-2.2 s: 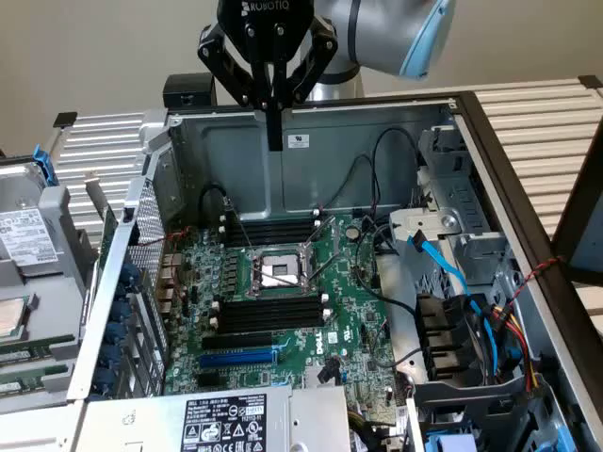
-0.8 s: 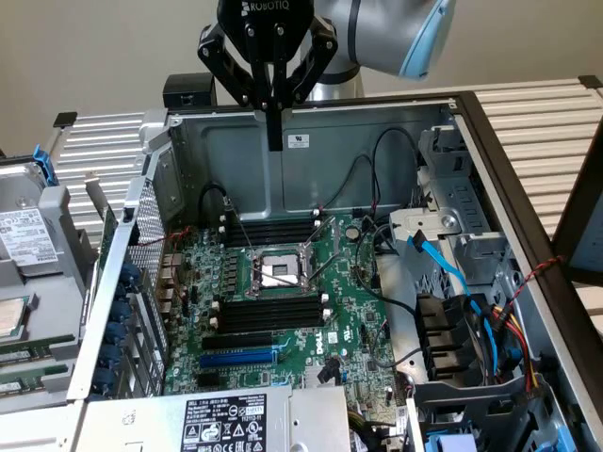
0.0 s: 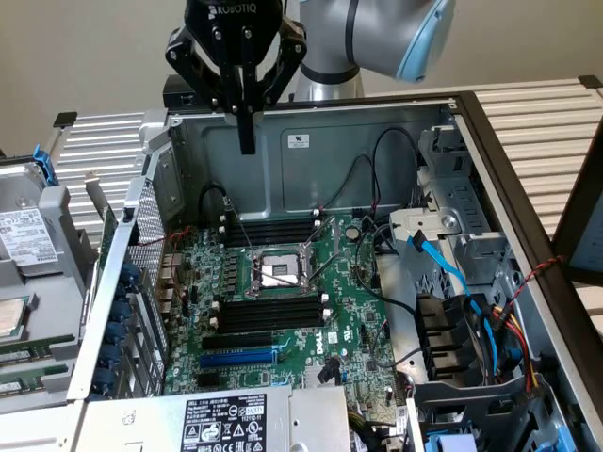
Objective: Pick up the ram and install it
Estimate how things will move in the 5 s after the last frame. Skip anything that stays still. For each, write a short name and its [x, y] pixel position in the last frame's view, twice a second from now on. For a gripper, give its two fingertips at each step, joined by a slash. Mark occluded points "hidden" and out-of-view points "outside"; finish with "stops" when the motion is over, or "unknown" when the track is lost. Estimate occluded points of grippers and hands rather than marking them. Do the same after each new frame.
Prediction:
black Robotiq gripper: [245, 153]/[252, 153] [223, 156]/[230, 155] [200, 158]/[208, 157] [176, 160]/[187, 159] [150, 162]/[167, 162] [126, 164]/[143, 164] [103, 168]/[120, 167] [79, 170]/[96, 169] [56, 173]/[73, 172] [34, 176]/[50, 176] [11, 180]/[28, 179]

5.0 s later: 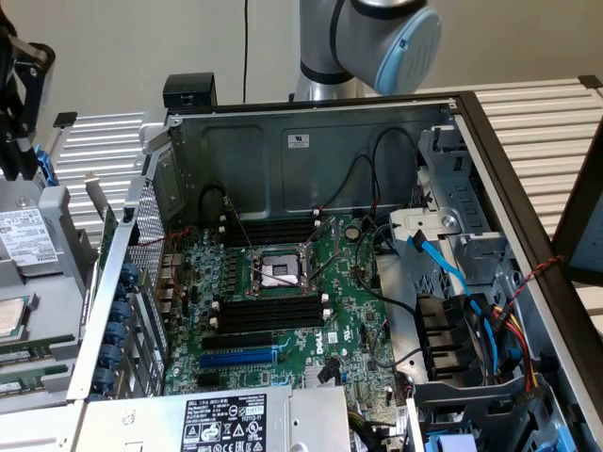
black Robotiq gripper: [11, 180]/[28, 179] [3, 183]/[20, 182] [0, 186]/[16, 185] [0, 187]/[14, 186] [0, 188]/[10, 187] [0, 191]/[5, 189] [0, 192]/[2, 190] outside outside outside outside

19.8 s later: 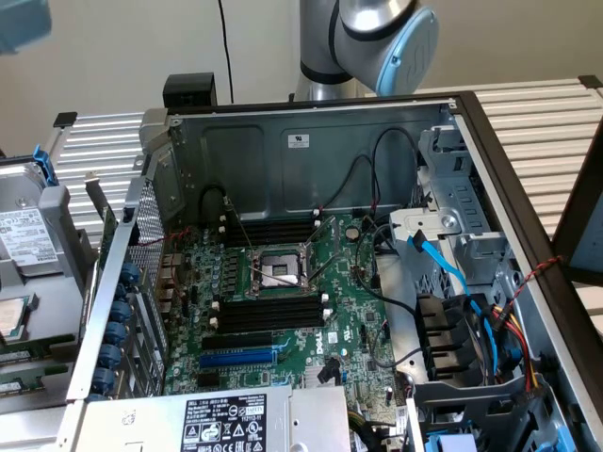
black Robotiq gripper: outside outside [3, 372]/[9, 357] [4, 374]/[10, 359] [6, 374]/[12, 359] [7, 374]/[13, 359] [8, 375]/[14, 361] [9, 376]/[16, 362] [12, 377]/[18, 362] stops

